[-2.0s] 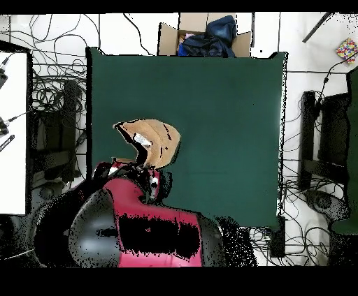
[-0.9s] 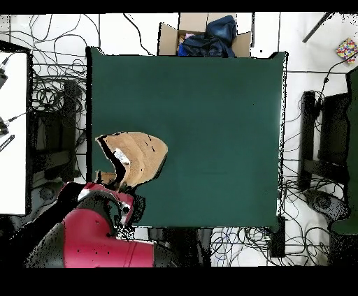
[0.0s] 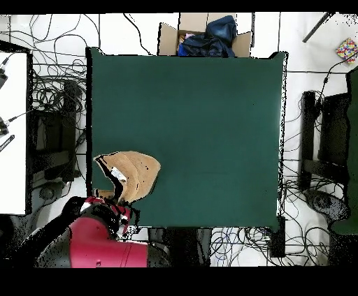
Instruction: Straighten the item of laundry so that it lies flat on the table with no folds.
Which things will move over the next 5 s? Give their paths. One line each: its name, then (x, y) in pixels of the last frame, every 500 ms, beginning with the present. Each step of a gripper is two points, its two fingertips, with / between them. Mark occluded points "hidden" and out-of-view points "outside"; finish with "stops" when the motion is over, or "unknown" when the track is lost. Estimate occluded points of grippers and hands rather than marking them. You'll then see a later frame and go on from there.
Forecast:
tan towel: (129, 178) (128, 178) (117, 183) (110, 185) (111, 186) (102, 190) (89, 196) (93, 192) (108, 176) (109, 175) (103, 179)
gripper: (118, 198)/(118, 198) (113, 200)/(113, 200) (99, 206)/(99, 206) (94, 207)/(94, 207) (93, 209)/(93, 209) (82, 213)/(82, 213) (64, 223)/(64, 223) (69, 218)/(69, 218) (87, 201)/(87, 201) (94, 196)/(94, 196) (84, 201)/(84, 201)

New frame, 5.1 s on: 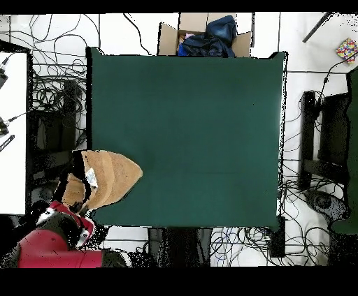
tan towel: (102, 180) (98, 192) (86, 187) (82, 174) (89, 164) (113, 159) (157, 153) (187, 147) (195, 144) (201, 144) (213, 139)
gripper: (82, 204)/(82, 204) (72, 216)/(72, 216) (57, 215)/(57, 215) (53, 194)/(53, 194) (70, 186)/(70, 186) (111, 174)/(111, 174) (160, 170)/(160, 170) (198, 155)/(198, 155) (198, 148)/(198, 148) (207, 142)/(207, 142) (238, 130)/(238, 130)

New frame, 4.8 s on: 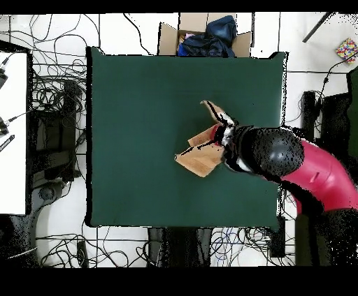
tan towel: (207, 142) (223, 135) (233, 130) (238, 130) (238, 133) (236, 136) (233, 136) stops
gripper: (225, 134)/(225, 134) (249, 128)/(249, 128) (266, 136)/(266, 136) (273, 143)/(273, 143) (269, 153)/(269, 153) (267, 159)/(267, 159) (255, 164)/(265, 165) (257, 163)/(267, 163) (237, 150)/(247, 149) (220, 135)/(230, 133) (221, 129)/(231, 128)

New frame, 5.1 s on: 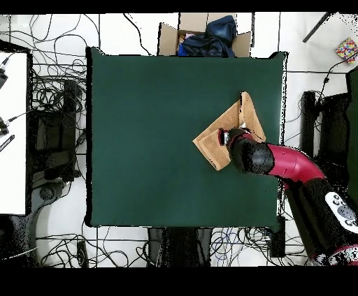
gripper: (221, 129)/(231, 127) (222, 131)/(231, 130) (228, 133)/(238, 132) (225, 135)/(235, 134) (216, 145)/(225, 144) (211, 148)/(221, 147) (211, 148)/(221, 147) (209, 146)/(218, 145) (201, 140)/(210, 139) stops

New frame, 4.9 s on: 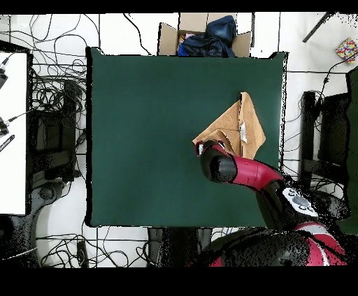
gripper: (200, 141)/(209, 140) (200, 140)/(209, 139) (199, 141)/(209, 140) (200, 142)/(209, 141) (199, 142)/(209, 142) (195, 147)/(205, 146) (194, 148)/(204, 147) (195, 148)/(204, 147) (199, 146)/(209, 146) stops

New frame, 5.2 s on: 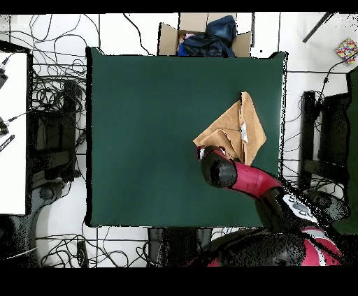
gripper: (205, 146)/(209, 145) (208, 144)/(208, 144) (204, 144)/(214, 144) (203, 143)/(213, 142) (198, 137)/(207, 137) (196, 134)/(205, 134) (197, 134)/(206, 134) (201, 137)/(210, 138) (205, 139)/(214, 140) stops

